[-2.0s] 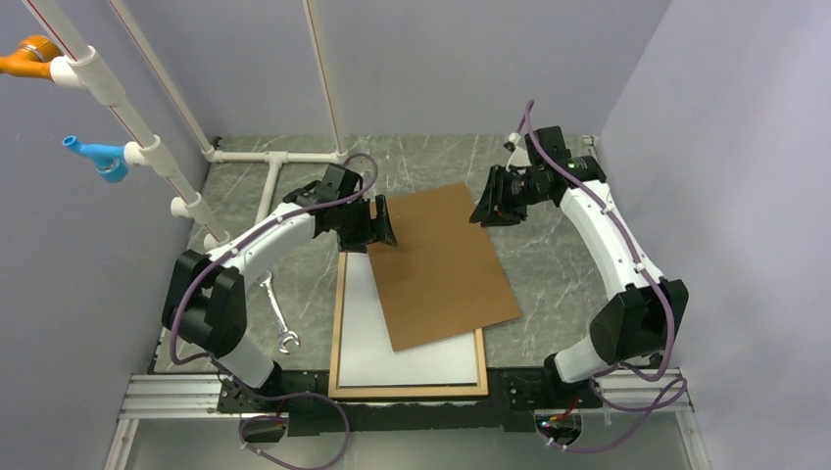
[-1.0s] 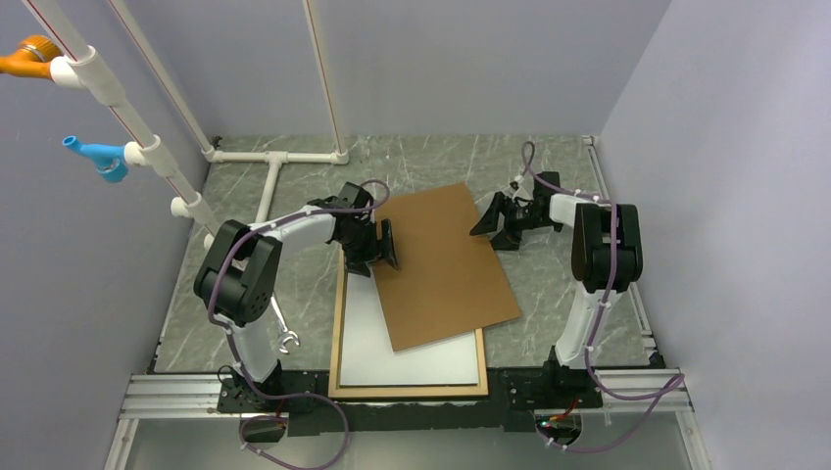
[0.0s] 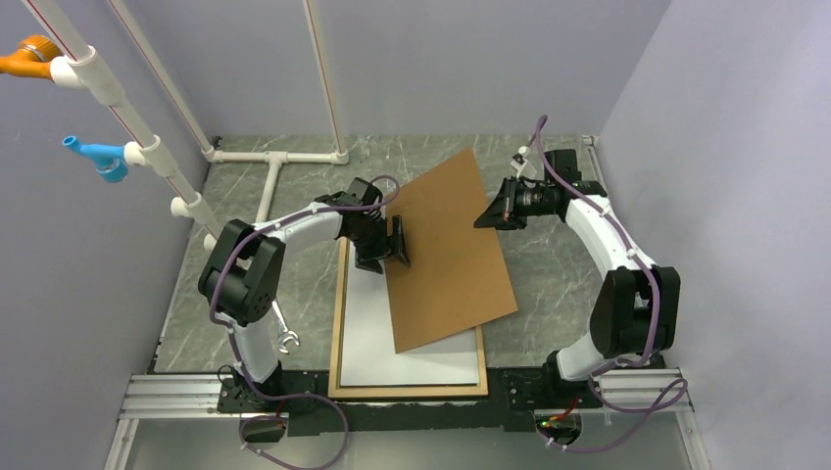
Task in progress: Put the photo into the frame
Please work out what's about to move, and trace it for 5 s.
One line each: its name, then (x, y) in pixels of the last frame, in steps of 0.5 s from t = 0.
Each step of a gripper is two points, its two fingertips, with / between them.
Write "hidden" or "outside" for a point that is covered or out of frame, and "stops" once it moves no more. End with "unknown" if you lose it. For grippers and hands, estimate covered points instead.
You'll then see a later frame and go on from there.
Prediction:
brown backing board: (440, 251) (457, 244) (466, 241) (462, 244) (460, 246) (472, 241) (476, 241) (464, 243) (444, 245) (425, 248) (413, 248)
robot's left gripper: (384, 272)/(410, 265) (378, 259)/(407, 255) (375, 237)/(405, 233) (375, 231)/(405, 227) (379, 225)/(408, 219) (380, 226)/(408, 219) (381, 227)/(410, 221) (386, 224)/(413, 217) (399, 216)/(423, 208) (409, 210)/(427, 201) (387, 232)/(403, 227)
robot's right gripper: (474, 224)/(474, 224) (485, 192)/(486, 192) (483, 208)/(483, 208) (476, 216)/(477, 216) (469, 215)/(470, 215) (484, 208)/(485, 208) (484, 210)/(485, 210) (462, 209)/(483, 210) (438, 207)/(461, 210) (422, 206)/(443, 212) (451, 193)/(472, 206)

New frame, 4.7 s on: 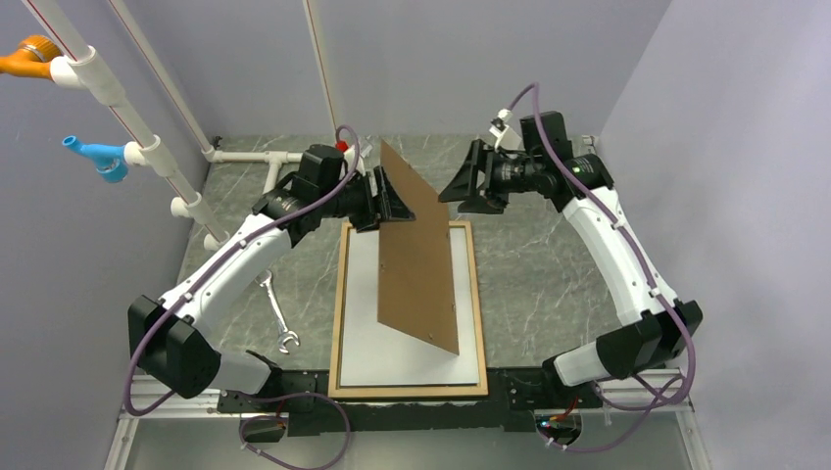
brown backing board: (417, 252) (410, 244) (404, 236) (411, 219) (422, 208) (429, 202) (433, 198) (437, 222) (436, 224) (439, 230) (444, 239)
robot's left gripper: (395, 224)/(414, 217) (386, 231)/(391, 230) (384, 225)/(384, 225) (368, 193)/(368, 193) (375, 196)/(375, 196) (372, 195)/(372, 194) (349, 199)/(369, 191) (321, 162)/(348, 165) (385, 114)/(400, 118) (413, 110)/(419, 112) (391, 136)/(395, 137)
robot's right gripper: (440, 198)/(458, 208) (455, 201)/(480, 217) (469, 213)/(491, 229) (486, 213)/(498, 231) (484, 194)/(482, 204) (484, 196)/(484, 196) (484, 186)/(484, 186) (480, 208)/(480, 208) (480, 212)/(480, 212) stops

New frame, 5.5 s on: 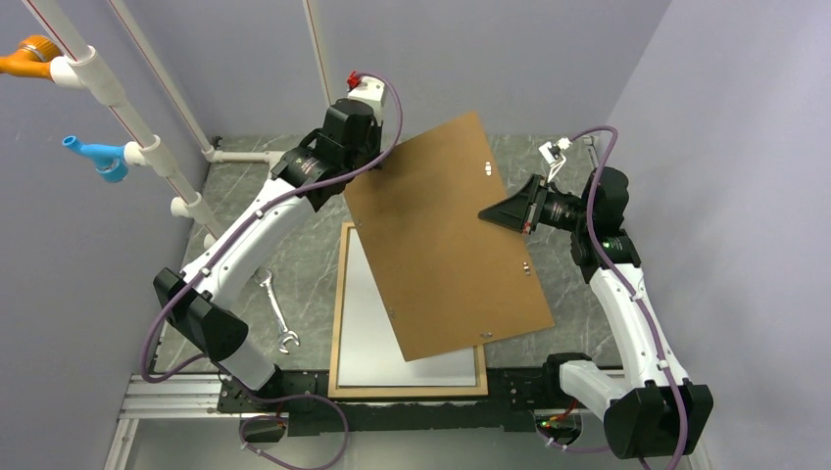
brown backing board: (447, 239) (448, 237) (450, 238) (454, 238) (454, 237) (454, 236) (452, 238) (448, 241) (434, 248) (428, 252) (423, 257)
wooden picture frame: (408, 306) (408, 306) (408, 306) (408, 306) (408, 305) (416, 287) (422, 274) stops
robot's left gripper: (371, 145)/(376, 146) (336, 152)/(373, 158) (299, 198)/(333, 192) (320, 279)/(346, 273) (339, 297)/(345, 296) (350, 275)/(356, 273) (352, 267)/(366, 263) (338, 263)/(353, 256) (339, 281)/(350, 275) (345, 280)/(351, 277) (348, 280)/(353, 277)
robot's right gripper: (480, 212)/(480, 212) (481, 209)/(481, 209) (482, 207)/(482, 207) (486, 206)/(486, 206) (487, 205)/(487, 205) (488, 204)/(488, 205) (488, 205)/(489, 205) (480, 210)/(480, 210) (465, 213)/(465, 213) (456, 220)/(457, 220) (454, 227)/(454, 227)

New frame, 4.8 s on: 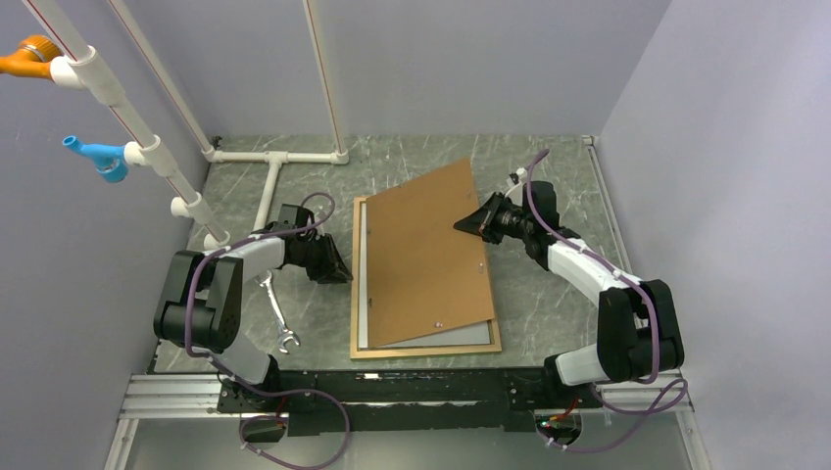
robot's right gripper: (455, 225)/(455, 225) (452, 229)/(453, 229) (448, 231)/(448, 232) (450, 230)/(450, 231) (450, 227)/(451, 227) (450, 220)/(451, 221) (450, 229)/(450, 229) (451, 232)/(452, 233) (443, 245)/(460, 254) (437, 252)/(466, 260) (449, 256)/(483, 260)

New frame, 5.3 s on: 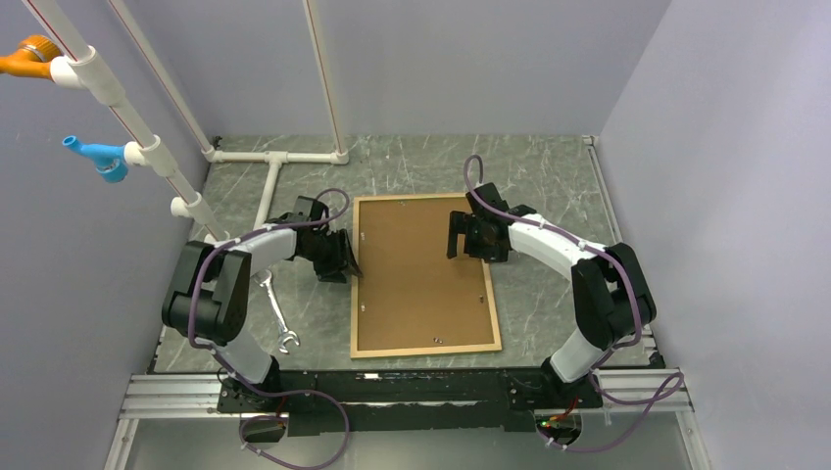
robot's left gripper: (345, 280)/(360, 274) (333, 282)/(361, 275) (344, 306)/(368, 301) (337, 316)/(360, 313) (331, 307)/(355, 304) (343, 298)/(362, 298) (346, 300)/(367, 300) (345, 303)/(359, 303) (344, 303)/(354, 303) (341, 308)/(347, 308) (330, 306)/(360, 307)
robot's right gripper: (450, 255)/(485, 259) (469, 266)/(503, 275) (459, 291)/(492, 298) (457, 295)/(489, 302) (459, 295)/(491, 303) (457, 299)/(488, 307) (456, 299)/(487, 307) (454, 298)/(486, 306) (454, 298)/(486, 305) (451, 293)/(483, 299) (459, 296)/(489, 301)

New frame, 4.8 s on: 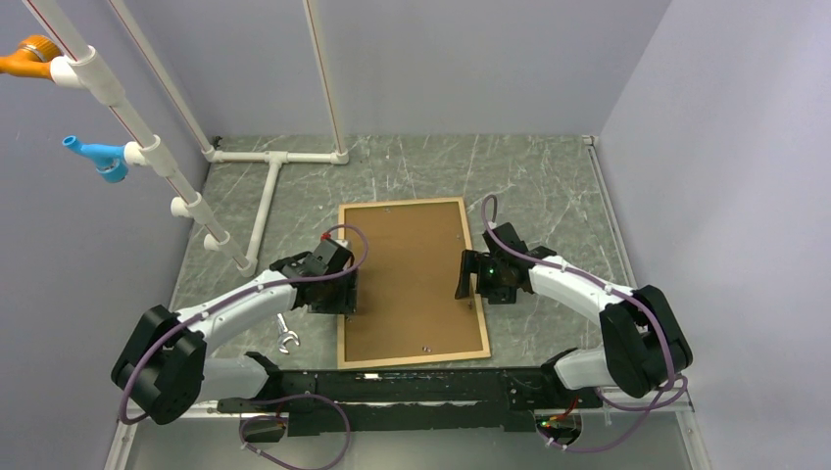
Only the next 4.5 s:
robot's left gripper: (331, 310)/(354, 311) (331, 306)/(360, 305) (329, 312)/(356, 307) (332, 310)/(358, 305) (332, 311)/(358, 307) (334, 311)/(358, 308) (336, 311)/(358, 308) (345, 309)/(364, 306) (345, 308)/(365, 305) (351, 309)/(371, 307)
robot's right gripper: (457, 295)/(488, 300) (462, 300)/(487, 303) (469, 304)/(481, 304) (472, 304)/(481, 303) (459, 304)/(482, 303) (471, 306)/(480, 307) (476, 304)/(477, 304) (480, 299)/(491, 299) (463, 291)/(494, 295) (460, 290)/(489, 296)

